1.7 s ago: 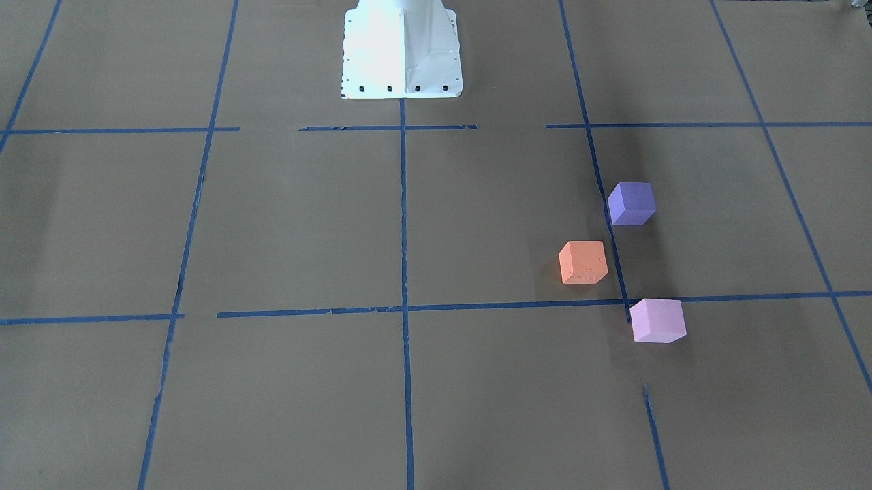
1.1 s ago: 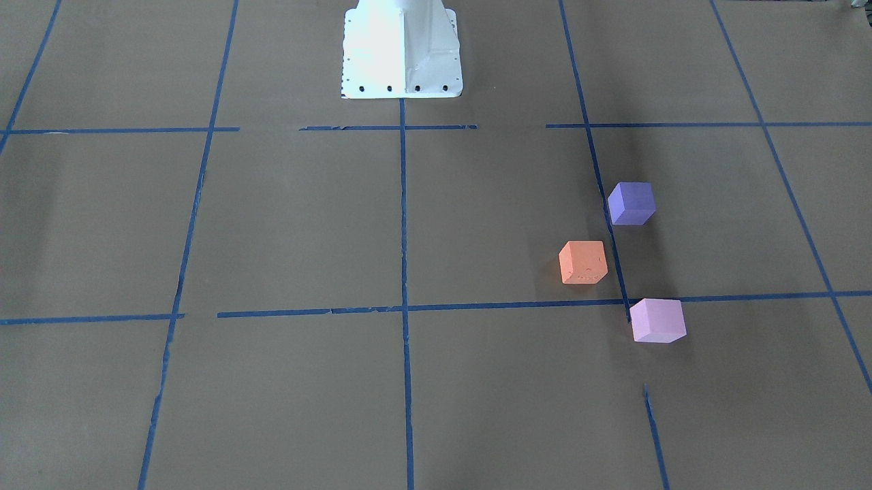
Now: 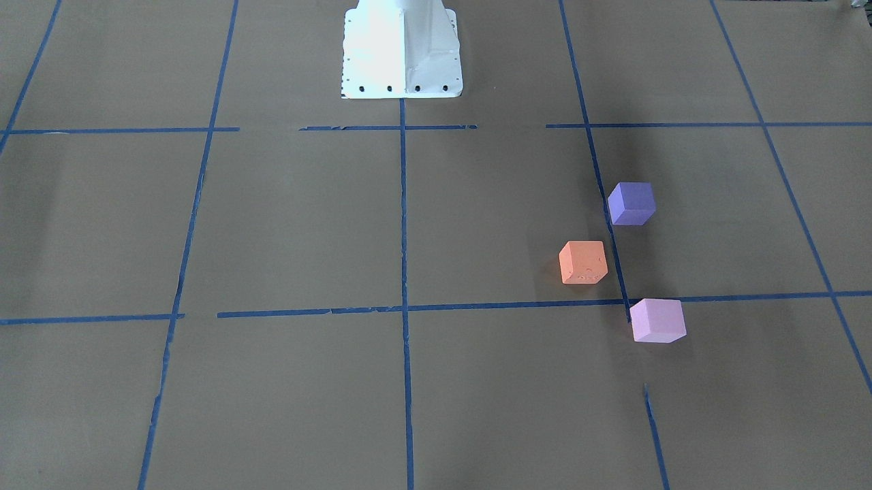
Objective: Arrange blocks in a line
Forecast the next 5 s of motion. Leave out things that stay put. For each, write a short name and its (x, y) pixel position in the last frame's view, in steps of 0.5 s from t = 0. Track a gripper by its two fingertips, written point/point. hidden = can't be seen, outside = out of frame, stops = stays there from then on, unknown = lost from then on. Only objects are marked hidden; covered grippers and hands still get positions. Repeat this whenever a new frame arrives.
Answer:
orange block: (583, 261) (583, 261) (583, 261) (583, 261) (583, 261) (583, 261) (583, 261) (583, 261) (583, 261) (605, 262) (648, 264)
robot's left gripper: outside (860, 215)/(808, 210) (730, 242)/(680, 236) (629, 238)/(582, 236) (613, 246)/(567, 249) (613, 252)/(567, 255) (605, 253)/(560, 255) (600, 256)/(556, 258) (599, 260)/(558, 262) (593, 263)/(563, 264) (635, 265)/(604, 265)

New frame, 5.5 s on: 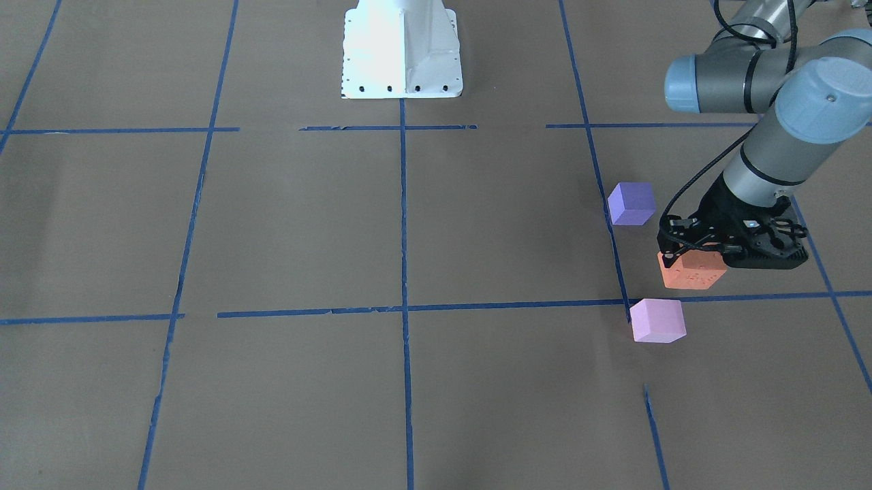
orange block: (692, 265) (687, 260) (680, 256) (668, 255) (656, 255) (649, 255) stops
robot's left gripper: (702, 264)/(666, 263) (710, 260)/(677, 259) (685, 253)/(654, 251) (668, 254)/(639, 252) (661, 254)/(632, 252) (657, 255)/(628, 253) (656, 257)/(627, 256) (656, 258)/(627, 256) (661, 258)/(624, 256) (668, 255)/(623, 252) (684, 246)/(637, 244)

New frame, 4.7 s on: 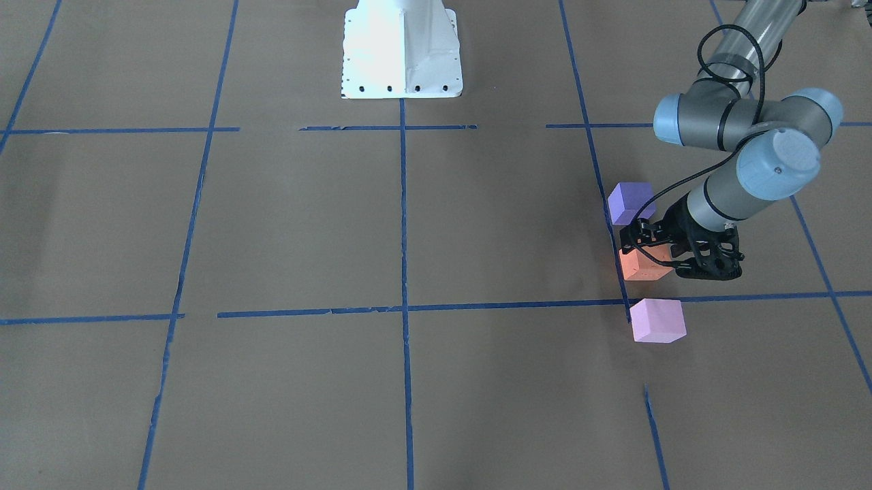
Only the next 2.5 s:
robot's left gripper: (669, 252)/(624, 249) (700, 243)/(652, 241) (797, 224)/(746, 223) outside/(849, 200) outside outside

